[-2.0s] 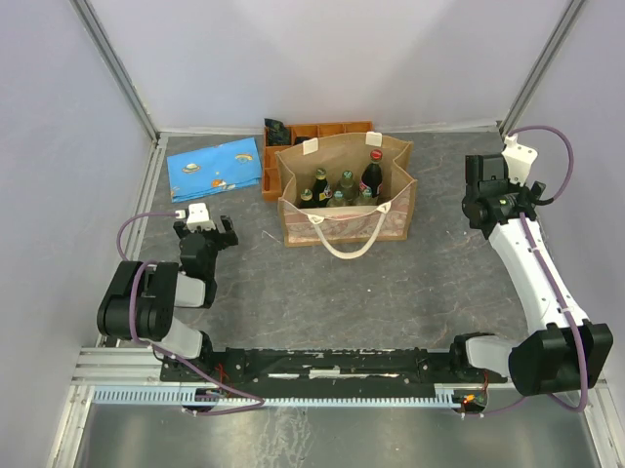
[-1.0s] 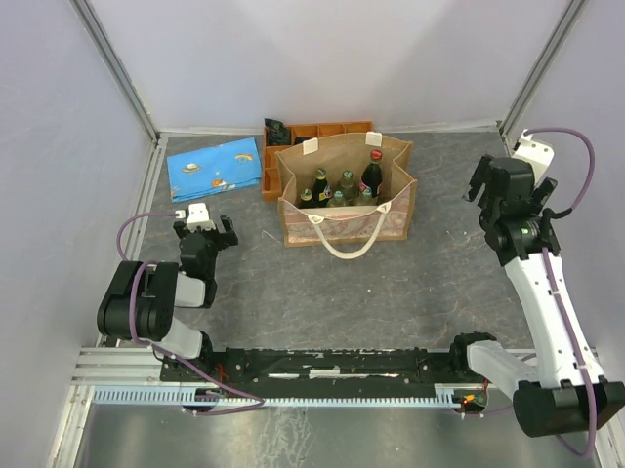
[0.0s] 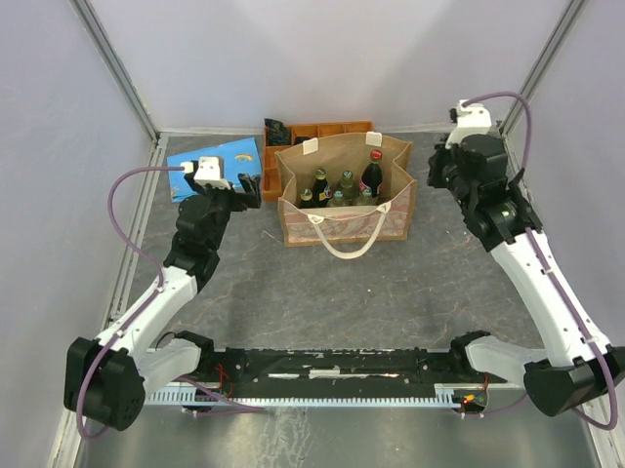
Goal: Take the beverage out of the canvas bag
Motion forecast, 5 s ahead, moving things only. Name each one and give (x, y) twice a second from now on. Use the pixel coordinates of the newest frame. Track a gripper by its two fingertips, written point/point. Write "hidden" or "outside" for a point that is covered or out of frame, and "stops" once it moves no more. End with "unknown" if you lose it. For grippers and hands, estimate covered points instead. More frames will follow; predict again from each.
robot's left gripper: (223, 173)/(257, 174) (255, 170)/(288, 181) (271, 182)/(301, 194) (269, 189)/(300, 199) (281, 197)/(304, 203) (281, 202)/(304, 206) (288, 212)/(306, 215) (292, 220)/(303, 222) (295, 223)/(302, 224) (295, 229)/(300, 230) (295, 230)/(300, 231)
robot's right gripper: (431, 159)/(431, 159) (387, 167)/(387, 167) (378, 171)/(378, 171) (374, 180)/(374, 180) (371, 180)/(371, 180) (369, 186)/(369, 186) (370, 202)/(370, 202) (377, 209)/(378, 209) (365, 209)/(382, 205) (361, 199)/(378, 197) (360, 199)/(377, 196)

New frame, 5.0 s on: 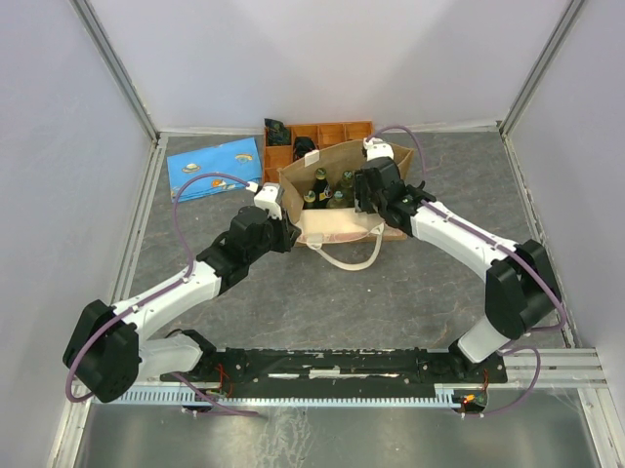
clear glass bottle with green cap: hidden hidden hidden (364, 198) (378, 180) (428, 175) (439, 234) (432, 248) (428, 250) stops
robot's right gripper: (360, 199)/(377, 197) (363, 194)/(372, 193) (362, 196)/(372, 194) (361, 187)/(371, 184) (373, 161)/(384, 157) (449, 153)/(463, 152) (444, 228)/(456, 228) (429, 231)/(440, 231) (428, 233)/(439, 234) (429, 238)/(440, 239) (427, 237)/(437, 239)

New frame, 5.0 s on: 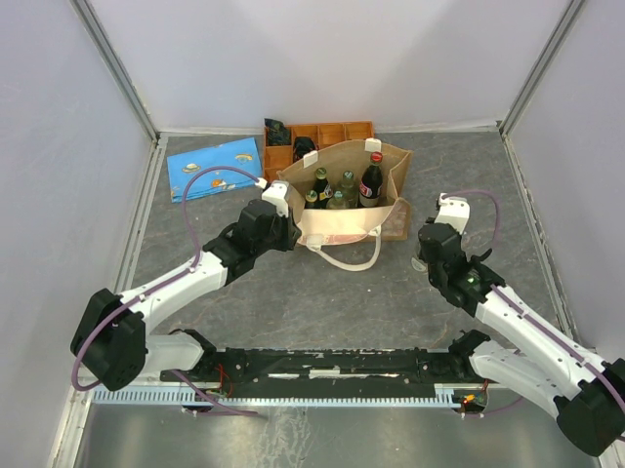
clear glass bottle with green cap: (336, 208) (336, 208) (336, 208) (336, 208) (336, 208) (336, 208) (336, 208) (336, 208) (338, 205) (342, 197) (360, 186)
robot's right gripper: (427, 237)/(437, 239) (422, 234)/(446, 238) (425, 206)/(458, 211) (373, 158)/(401, 154) (336, 182)/(357, 176) (326, 199)/(347, 192) (330, 200)/(349, 195) (337, 196)/(342, 195) (336, 197)/(344, 194) (339, 183)/(348, 180) (351, 162)/(361, 157)

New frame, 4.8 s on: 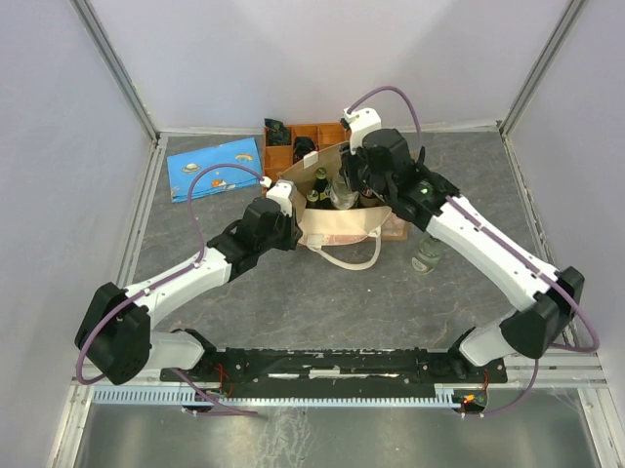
clear glass bottle with green cap: (346, 188) (393, 182) (404, 217) (415, 253) (408, 257) (394, 258) stops
robot's right gripper: (343, 169)/(352, 165) (396, 166)/(408, 161) (412, 216)/(423, 212) (410, 237)/(420, 233) (401, 241)/(411, 237) (388, 245)/(398, 242) (385, 244)/(395, 241) (378, 238)/(404, 233) (376, 211)/(411, 203) (338, 180)/(371, 171) (333, 170)/(361, 164)

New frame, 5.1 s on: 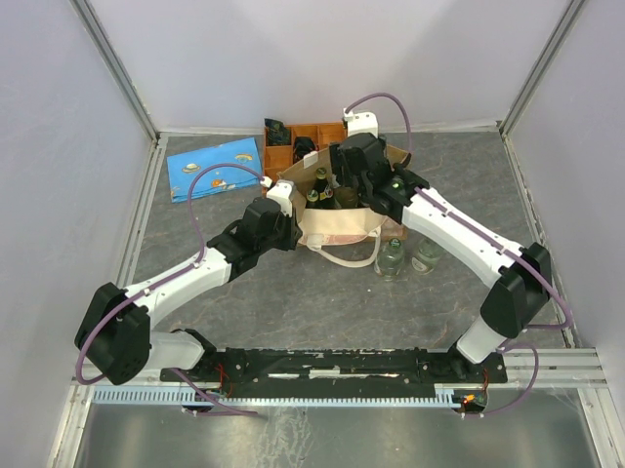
cola bottle with red cap: hidden (371, 183) (371, 183) (371, 183) (371, 183) (370, 177) (375, 151) (400, 120) hidden hidden (447, 194)
robot's right gripper: (341, 168)/(369, 163) (361, 160)/(391, 159) (366, 157)/(386, 157) (368, 158)/(383, 158) (369, 160)/(380, 160) (365, 157)/(375, 155) (370, 123)/(382, 120) (408, 75)/(423, 73) (488, 43)/(507, 45) (469, 117)/(483, 119) (454, 160)/(466, 162)

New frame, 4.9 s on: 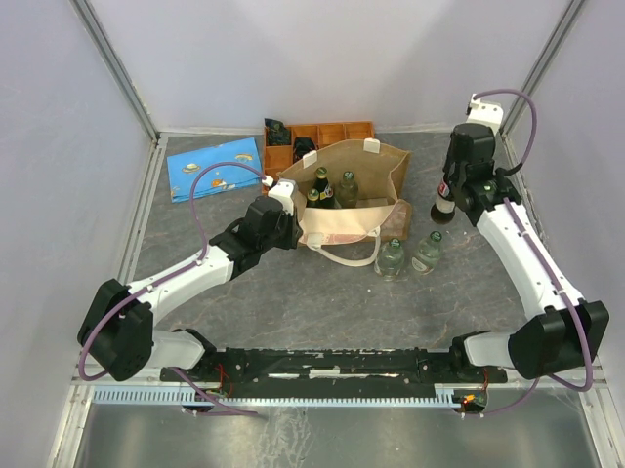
cola bottle with red cap: (448, 193) (443, 196) (437, 200) stops
robot's right gripper: (458, 154)/(470, 156) (443, 169)/(455, 171) (442, 167)/(453, 168) (440, 172)/(450, 173) (431, 163)/(463, 169) (398, 114)/(436, 112) (340, 155)/(360, 147) (329, 175)/(350, 168) (335, 176)/(359, 169) (336, 184)/(359, 178) (340, 176)/(360, 172)

